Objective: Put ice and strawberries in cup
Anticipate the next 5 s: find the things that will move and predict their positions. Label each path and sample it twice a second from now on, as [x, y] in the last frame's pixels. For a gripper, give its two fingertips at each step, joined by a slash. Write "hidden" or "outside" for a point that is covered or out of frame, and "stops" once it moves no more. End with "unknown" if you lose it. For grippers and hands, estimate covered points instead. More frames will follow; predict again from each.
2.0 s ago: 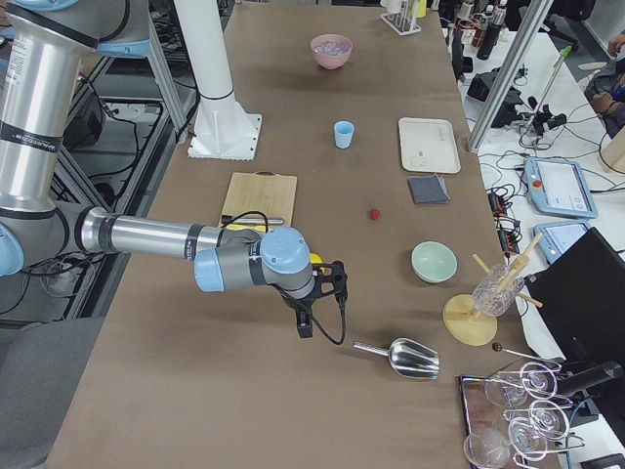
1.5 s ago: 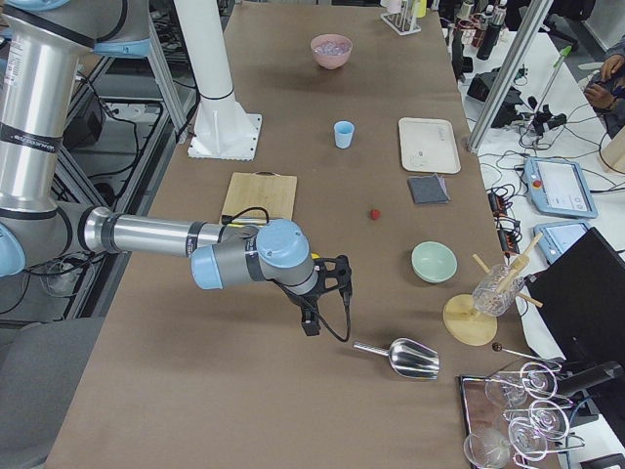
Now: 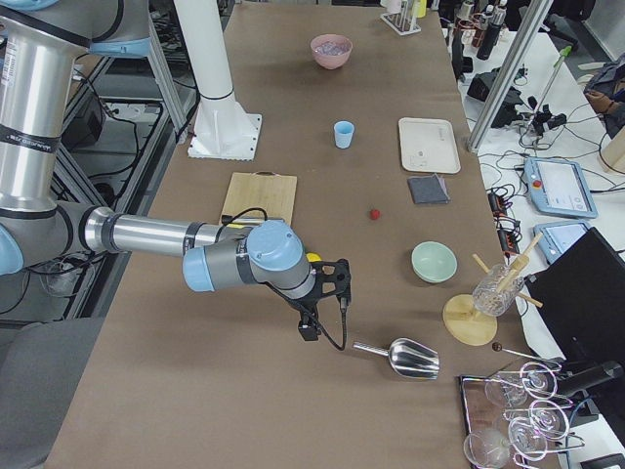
robot's left gripper: outside/[338, 1] [350, 0]/[345, 4] [350, 12]/[346, 17] [351, 19]/[342, 27] [346, 29]/[335, 37] [340, 34]/[328, 41] [336, 39]/[324, 47] [335, 42]/[324, 50] [332, 47]/[321, 54] stops

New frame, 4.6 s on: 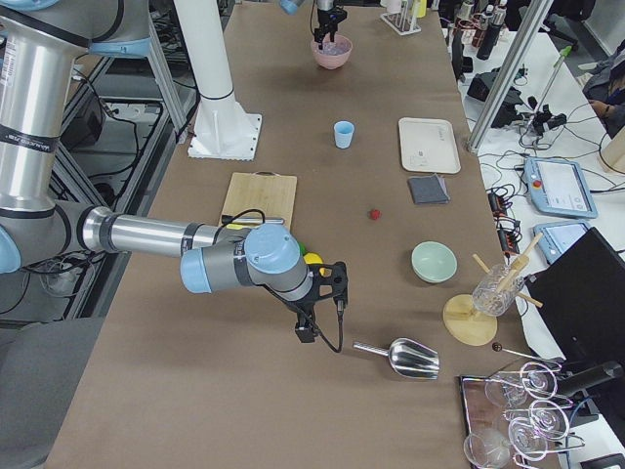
clear ice cube: [327, 48] [327, 48] [328, 47] [329, 46] [335, 42] [345, 36] [352, 47] [358, 61] [354, 85] [350, 109] [347, 115]
robot's left gripper: [331, 47]/[320, 53] [332, 47]/[322, 54] [331, 49]/[323, 54] [330, 50]/[325, 53] [334, 45]/[329, 48] [345, 38]/[340, 41] [358, 45]/[354, 47] [359, 64]/[357, 64] [355, 90]/[354, 91] [349, 111]/[348, 113] [344, 119]/[343, 122]

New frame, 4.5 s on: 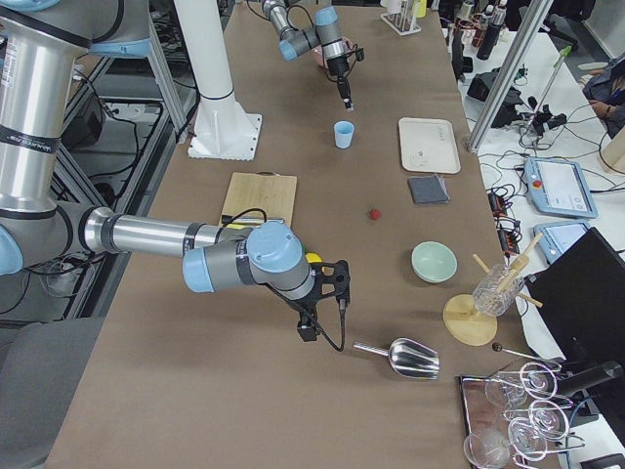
clear ice cube: [350, 108] [347, 114] [345, 120] [343, 124] hidden hidden hidden hidden hidden hidden hidden
robot's left gripper: [349, 110]/[348, 112] [344, 119]/[343, 122] [344, 123]/[343, 125] [342, 123]/[340, 126] [342, 118]/[338, 123] [344, 93]/[339, 100] [349, 57]/[340, 67] [348, 38]/[338, 47] [340, 40]/[329, 48] [329, 45]/[318, 52] [325, 48]/[316, 53]

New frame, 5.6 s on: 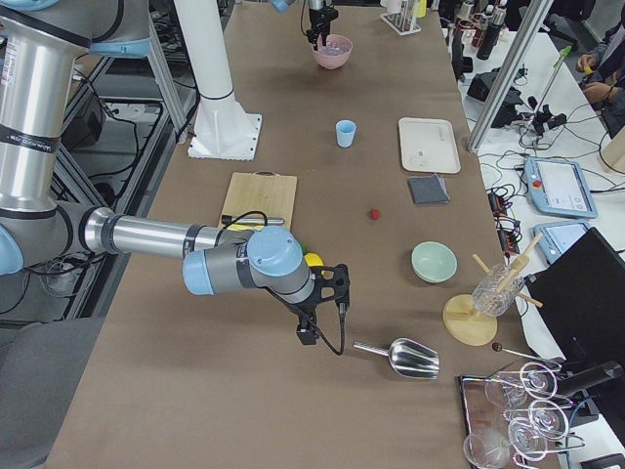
clear ice cube: [319, 49] [319, 49] [319, 50] [321, 51] [330, 57] [339, 62] [345, 71] [347, 91] [349, 110] hidden hidden
robot's left gripper: [323, 50]/[315, 55] [322, 52]/[314, 56] [320, 54]/[314, 57] [319, 54]/[315, 56] [322, 52]/[318, 53] [339, 57]/[337, 58] [344, 78]/[343, 78] [344, 111]/[343, 112] [349, 119]/[349, 120] [348, 122]/[347, 123] [347, 119]/[344, 122]

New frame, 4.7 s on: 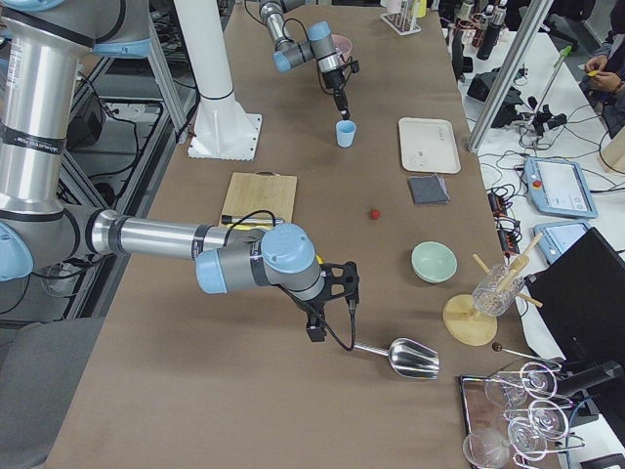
robot's left gripper: [347, 122]/[346, 123] [346, 112]/[343, 117] [353, 80]/[348, 86] [361, 32]/[352, 39] [357, 9]/[347, 15] [346, 4]/[336, 10] stops
robot's right gripper: [322, 297]/[323, 333] [323, 296]/[324, 332] [326, 291]/[329, 327] [338, 277]/[343, 312] [361, 235]/[365, 266] [374, 201]/[376, 225] [369, 196]/[372, 217] [371, 199]/[374, 218] [376, 202]/[379, 222] [374, 205]/[377, 223] [373, 207]/[375, 221]

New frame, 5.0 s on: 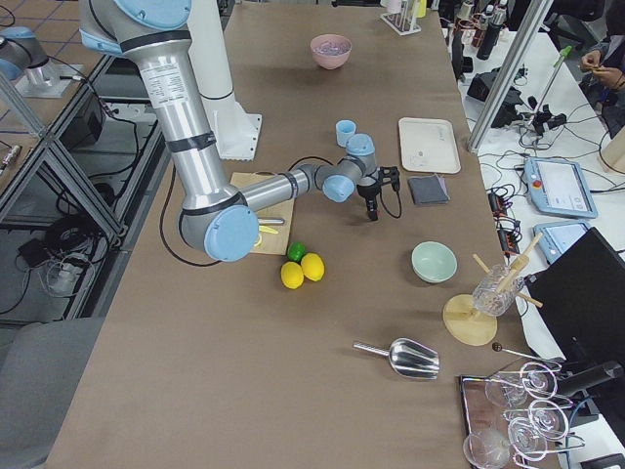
red strawberry: [374, 216] [375, 192] [370, 155] [352, 120] [346, 118] hidden hidden hidden hidden hidden hidden
robot's left gripper: [344, 6]/[335, 11] [344, 6]/[335, 11] [344, 6]/[334, 12] [344, 6]/[334, 12] [344, 6]/[334, 12] [343, 6]/[333, 12] [340, 8]/[331, 13] [335, 8]/[327, 14] outside/[325, 2] outside outside
robot's right gripper: [373, 207]/[375, 221] [374, 196]/[375, 203] [374, 150]/[374, 157] [353, 120]/[352, 126] [344, 113]/[343, 119] [347, 104]/[345, 120] [348, 114]/[345, 131] [360, 140]/[358, 159] [364, 175]/[368, 195] [351, 225]/[359, 251] [324, 275]/[329, 305]

